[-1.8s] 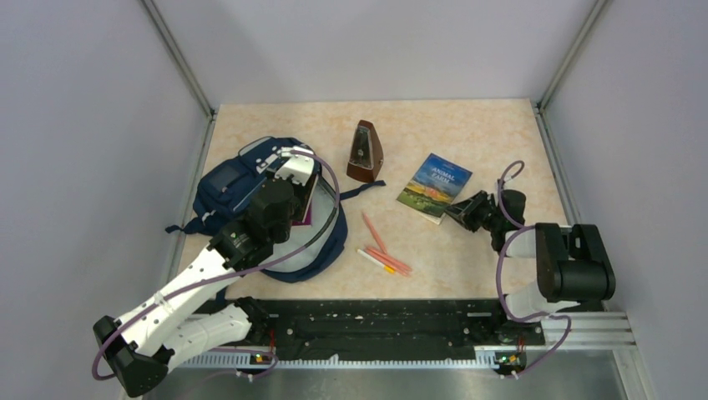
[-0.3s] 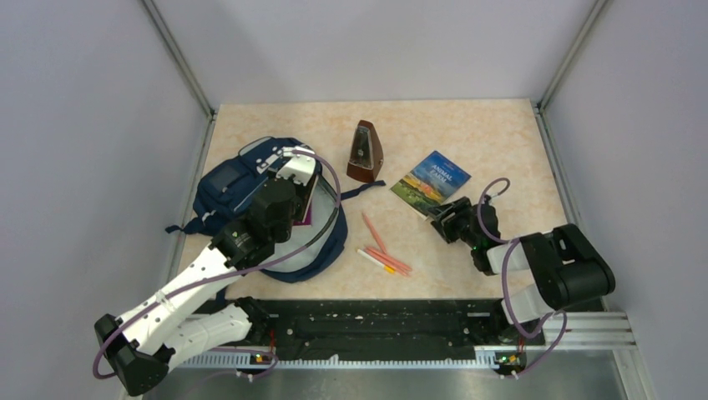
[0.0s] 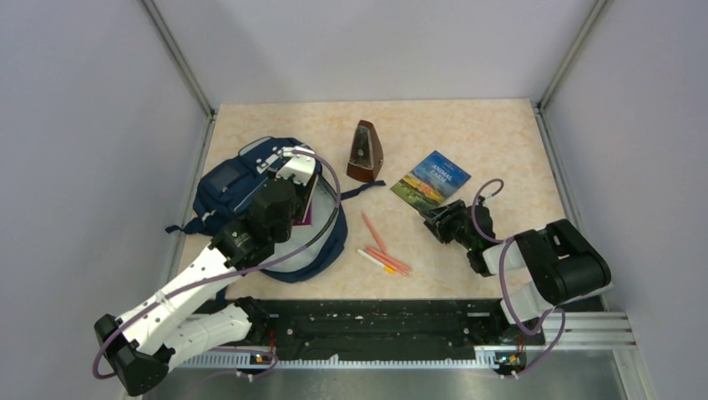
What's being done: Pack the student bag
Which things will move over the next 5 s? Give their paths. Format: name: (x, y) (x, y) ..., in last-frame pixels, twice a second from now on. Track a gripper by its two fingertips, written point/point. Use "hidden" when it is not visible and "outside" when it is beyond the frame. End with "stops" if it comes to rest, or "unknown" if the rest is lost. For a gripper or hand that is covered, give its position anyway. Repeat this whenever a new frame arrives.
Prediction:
Animal Farm paperback book: (430, 185) (430, 185) (430, 183) (430, 178) (436, 182) (432, 184) (401, 192) (363, 201) (349, 213) (375, 234) (392, 248)
orange pen: (374, 231) (374, 231) (374, 231) (374, 231) (374, 231) (374, 231) (374, 231) (374, 231) (377, 231) (387, 231) (393, 231)
orange pen: (389, 259) (389, 259) (389, 259) (389, 259) (389, 259) (389, 259) (389, 259) (389, 259) (396, 259) (415, 259) (426, 260)
robot's left gripper: (279, 175)/(279, 175) (279, 175)/(279, 175) (278, 175)/(278, 175) (278, 176)/(278, 176) (289, 176)/(315, 189) (320, 185)/(347, 190) (319, 199)/(341, 191) (321, 213)/(338, 199) (279, 217)/(297, 199) (289, 233)/(310, 218) (314, 240)/(334, 235)
robot's right gripper: (421, 213)/(425, 221) (422, 209)/(425, 216) (424, 208)/(426, 214) (422, 204)/(422, 204) (429, 191)/(429, 191) (430, 168)/(430, 168) (407, 177)/(407, 177) (370, 182)/(370, 182) (335, 181)/(335, 181) (354, 204)/(356, 202) (410, 205)/(429, 206)

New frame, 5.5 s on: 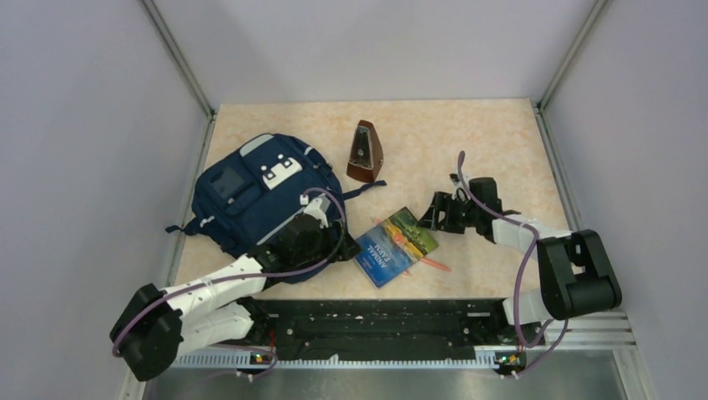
Animal Farm paperback book: (392, 248) (393, 247) (396, 245) (393, 244) (393, 225) (403, 207) (418, 192) (421, 191) (417, 193) stops
robot's left gripper: (342, 250)/(361, 248) (355, 262)/(371, 258) (364, 263)/(371, 261) (363, 262)/(368, 261) (354, 254)/(359, 254) (317, 212)/(341, 215) (312, 232)/(329, 234) (317, 236)/(329, 238) (322, 241)/(334, 242) (317, 243)/(329, 244) (312, 238)/(323, 238)
robot's right gripper: (418, 225)/(434, 227) (412, 230)/(423, 232) (418, 225)/(420, 226) (408, 223)/(409, 224) (402, 229)/(402, 229) (428, 185)/(428, 185) (436, 186)/(437, 186) (435, 189)/(435, 189) (432, 191)/(433, 191) stops

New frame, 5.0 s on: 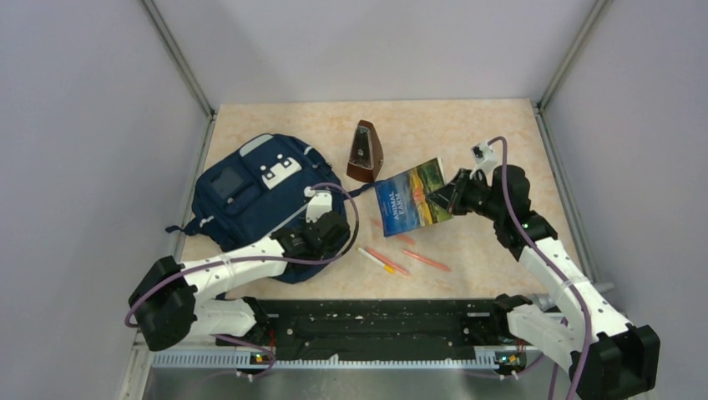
Animal Farm paperback book: (414, 197) (412, 198) (405, 201) (390, 205) (349, 211) (327, 209) (319, 200) (302, 199) hidden (285, 201) (283, 205)
robot's left gripper: (311, 237)/(323, 238) (310, 235)/(321, 235) (313, 217)/(313, 217) (291, 179)/(291, 179) (289, 175)/(289, 175) (288, 174)/(288, 174) (289, 174)/(289, 174) (290, 176)/(290, 176) (293, 177)/(293, 177) (292, 178)/(292, 178) (285, 186)/(285, 186)
robot's right gripper: (428, 194)/(429, 194) (427, 196)/(428, 196) (427, 196)/(427, 196) (404, 205)/(404, 205) (357, 211)/(357, 211) (337, 204)/(338, 204) (332, 196)/(332, 196) (315, 201)/(316, 201) (285, 191)/(286, 191) (288, 198)/(305, 196) (308, 207)/(333, 199)

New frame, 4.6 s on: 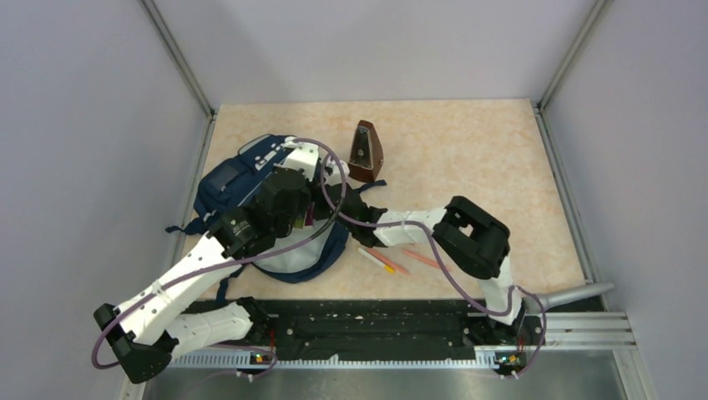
navy blue backpack: (271, 209) (272, 212) (275, 213) (281, 210) (287, 207) (291, 206) (290, 205) (291, 200) (293, 193) stops
brown wooden metronome: (365, 154) (365, 154) (365, 154) (365, 154) (365, 154) (365, 154) (365, 154) (366, 148) (368, 141) stops
robot's left gripper: (292, 179)/(292, 179) (287, 190)/(287, 190) (309, 194)/(309, 194) (321, 185)/(321, 185) (339, 181)/(344, 183) (292, 174)/(324, 176) (270, 210)/(298, 200) (263, 219)/(290, 207) (294, 235)/(312, 229) (291, 260)/(309, 251) (276, 259)/(287, 251)
robot's right gripper: (288, 202)/(312, 198) (314, 209)/(340, 201) (340, 214)/(363, 208) (343, 217)/(343, 217) (360, 192)/(363, 191) (371, 181)/(394, 176) (346, 230)/(368, 224) (354, 224)/(354, 224) (362, 180)/(362, 180) stops

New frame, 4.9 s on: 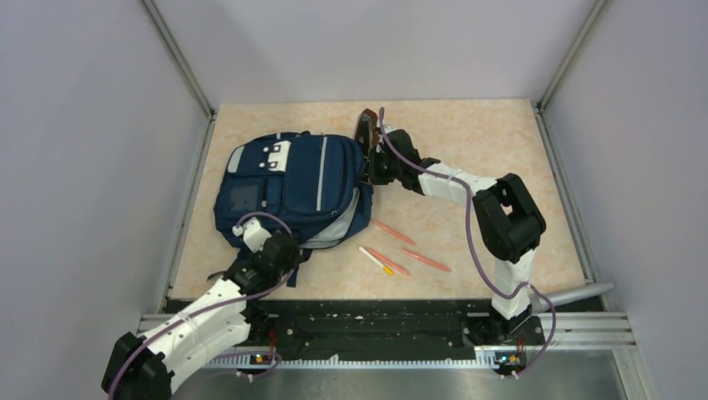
navy blue backpack: (293, 191) (293, 191) (292, 191) (293, 191) (294, 190) (295, 189) (301, 191) (306, 196) stops
robot's left gripper: (276, 262)/(291, 251) (278, 252)/(284, 248) (277, 254)/(284, 249) (272, 255)/(288, 245) (281, 246)/(284, 245) (289, 245)/(289, 245) (307, 246)/(307, 246) (316, 249)/(316, 249) (304, 237)/(323, 230) (293, 235)/(314, 227) (286, 247)/(307, 236)
robot's right gripper: (359, 177)/(359, 177) (358, 176)/(358, 176) (358, 176)/(358, 176) (358, 176)/(358, 176) (358, 176)/(358, 176) (358, 177)/(358, 177) (361, 174)/(361, 174) (361, 173)/(373, 173) (363, 204)/(383, 197) (332, 256)/(341, 245) (318, 257)/(325, 249)

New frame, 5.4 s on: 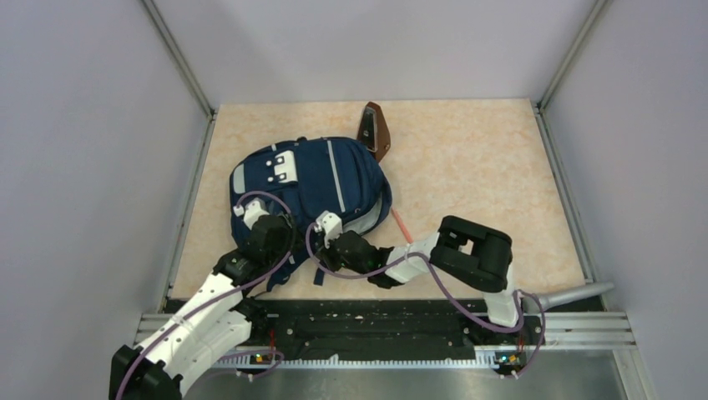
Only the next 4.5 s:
navy blue backpack: (308, 198) (306, 197) (300, 195) (295, 193) (290, 192) stops
robot's left gripper: (284, 246)/(300, 236) (286, 235)/(286, 235) (272, 232)/(272, 232) (248, 228)/(248, 228) (228, 218)/(247, 204) (304, 207)/(326, 213) (338, 219)/(354, 232) (335, 217)/(348, 225) (344, 223)/(344, 223) (333, 223)/(333, 223)
robot's right gripper: (316, 254)/(318, 251) (322, 248)/(322, 248) (335, 239)/(335, 239) (357, 227)/(357, 227) (360, 225)/(360, 225) (358, 226)/(358, 226) (355, 225)/(355, 225) (355, 225)/(355, 225) (358, 224)/(358, 224) (367, 196)/(367, 196)

